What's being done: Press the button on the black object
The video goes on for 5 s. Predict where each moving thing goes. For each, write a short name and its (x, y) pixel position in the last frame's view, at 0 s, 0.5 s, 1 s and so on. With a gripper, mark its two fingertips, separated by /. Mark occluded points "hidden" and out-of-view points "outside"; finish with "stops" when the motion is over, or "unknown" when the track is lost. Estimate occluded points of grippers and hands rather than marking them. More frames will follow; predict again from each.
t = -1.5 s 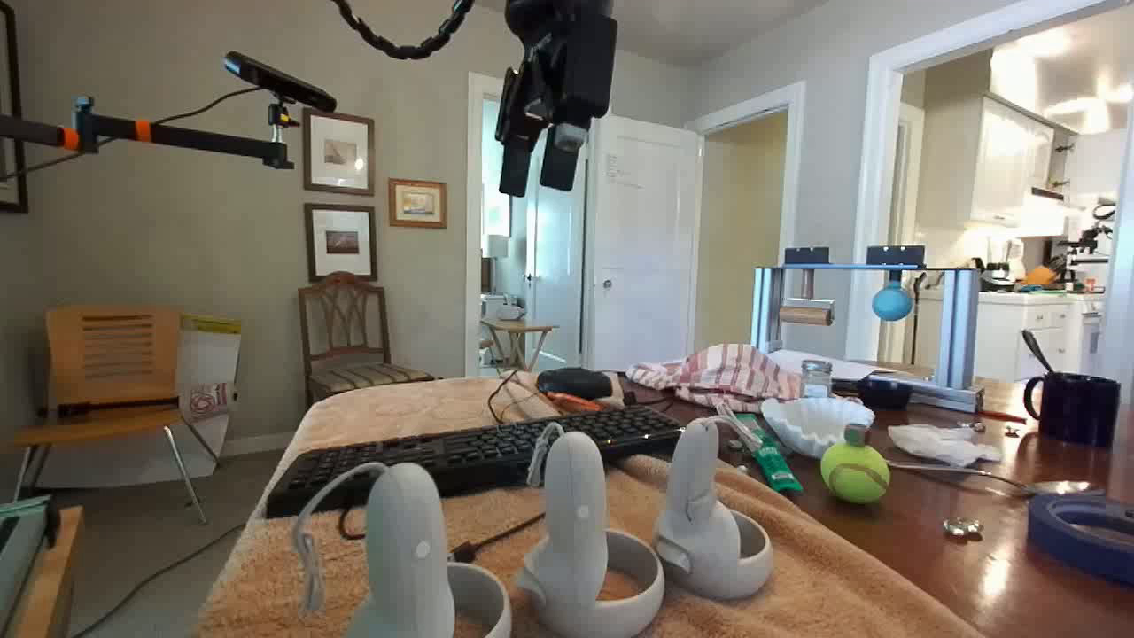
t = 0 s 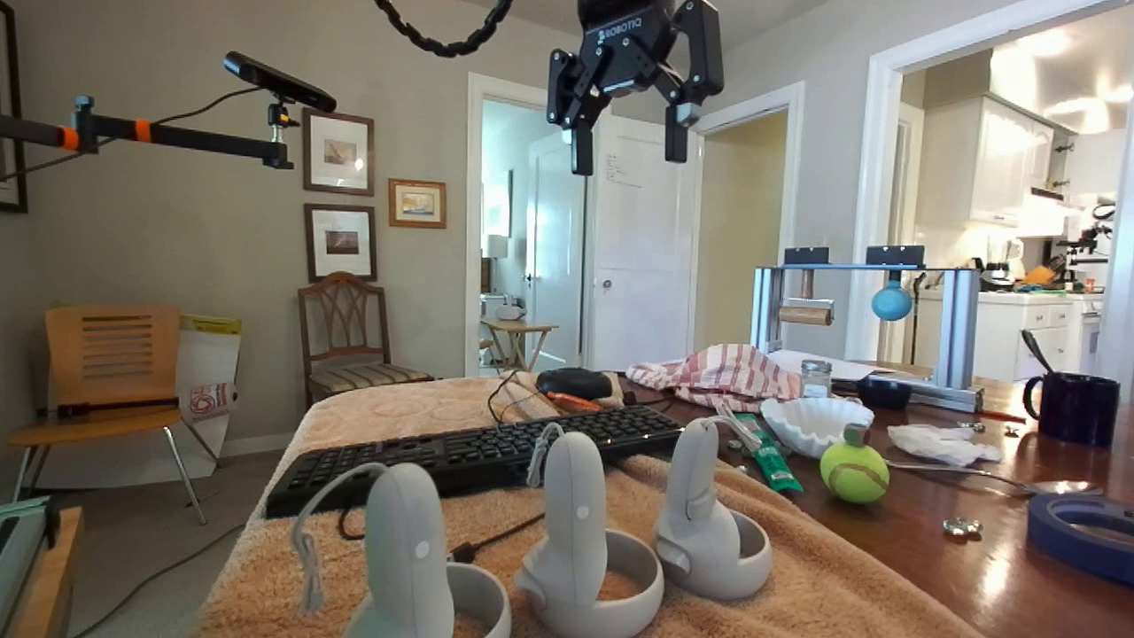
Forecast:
gripper: (673, 163)/(585, 176) (719, 171)/(631, 180) (688, 214)/(618, 215) (652, 225)/(592, 222) (645, 229)/(587, 226) (639, 243)/(582, 239) (628, 285)/(600, 283) (590, 302)/(590, 302) (569, 322)/(569, 322) (579, 331)/(578, 330) (579, 335)/(578, 335)

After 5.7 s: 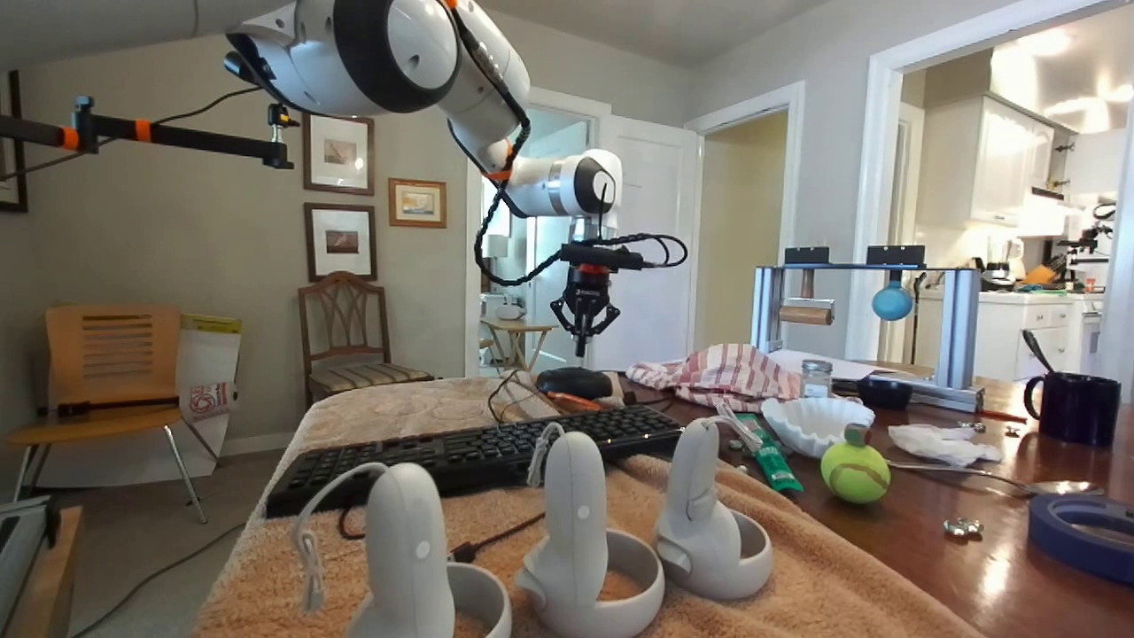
gripper: (581, 356)/(581, 356) (586, 355)/(586, 355) (580, 360)/(580, 360) (576, 364)/(576, 364) (575, 367)/(574, 367) (573, 369)/(572, 369) (573, 367)/(573, 367) (568, 352)/(567, 352) (577, 337)/(554, 335) (591, 303)/(544, 306) (588, 303)/(541, 309)

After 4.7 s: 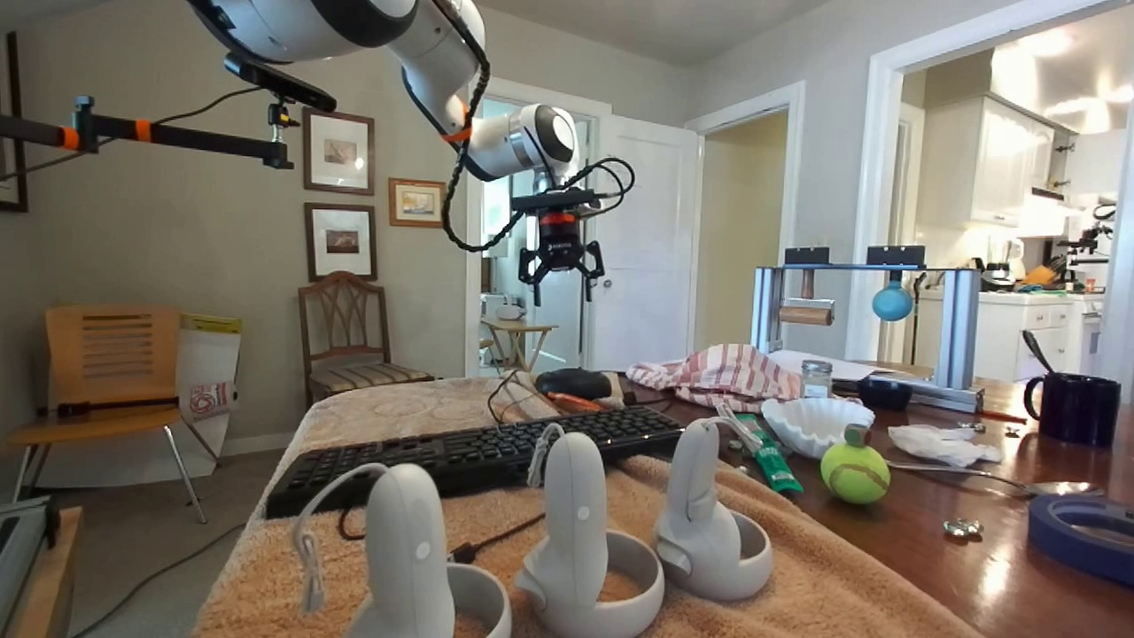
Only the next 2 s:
gripper: (589, 301)/(542, 305) (581, 305)/(535, 312) (545, 300)/(500, 307) (513, 291)/(467, 300) (471, 287)/(427, 299)

